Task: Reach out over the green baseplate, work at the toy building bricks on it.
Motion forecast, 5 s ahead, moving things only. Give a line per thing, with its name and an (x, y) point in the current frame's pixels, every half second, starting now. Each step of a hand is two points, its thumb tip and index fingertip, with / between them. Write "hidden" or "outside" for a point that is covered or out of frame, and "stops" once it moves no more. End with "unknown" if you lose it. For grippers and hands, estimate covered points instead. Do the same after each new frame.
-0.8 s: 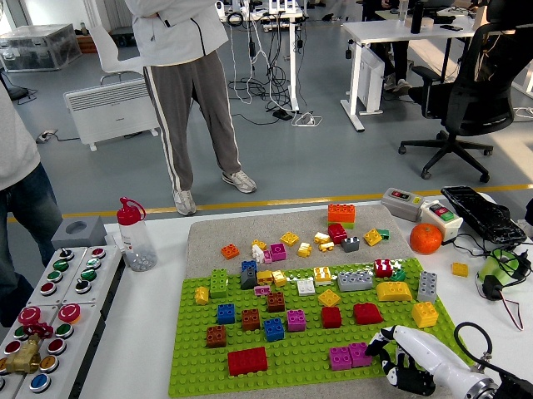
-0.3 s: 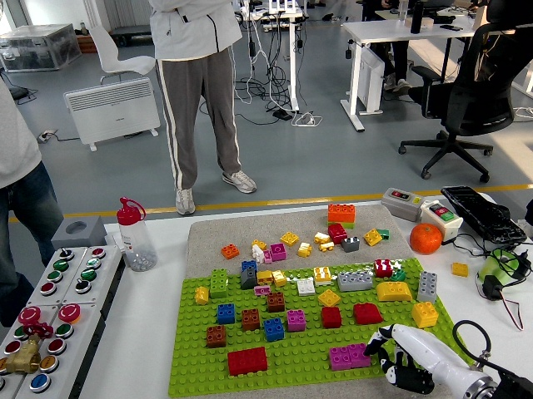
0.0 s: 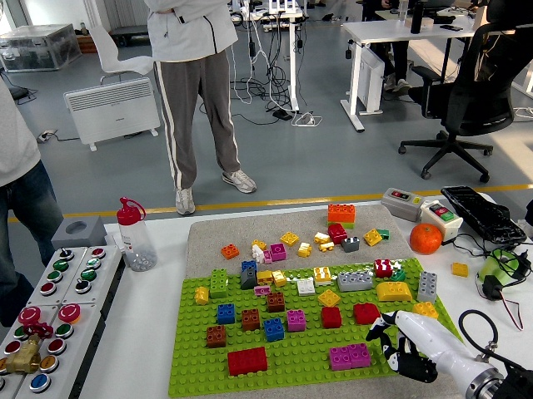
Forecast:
white and black robot hand: (384, 336)/(367, 339) (371, 342)/(355, 346) (365, 347)/(350, 351) (366, 352)/(351, 356) (366, 352)/(351, 357) (366, 352)/(351, 357) (366, 350)/(351, 355) (364, 334)/(349, 337) (337, 330)/(326, 299) (329, 306)/(329, 260) (410, 276)/(394, 243)

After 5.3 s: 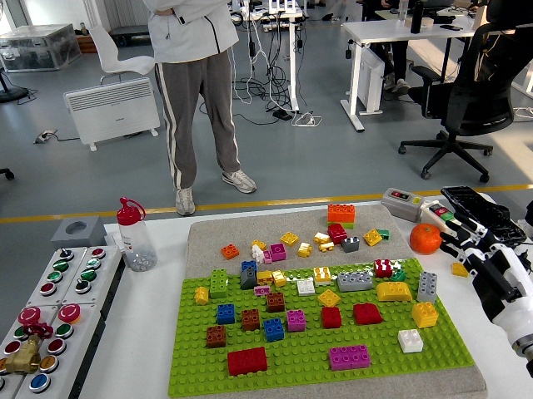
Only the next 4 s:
white and black robot hand: (472, 259)/(442, 236) (500, 306)/(473, 269) (505, 316)/(479, 276) stops

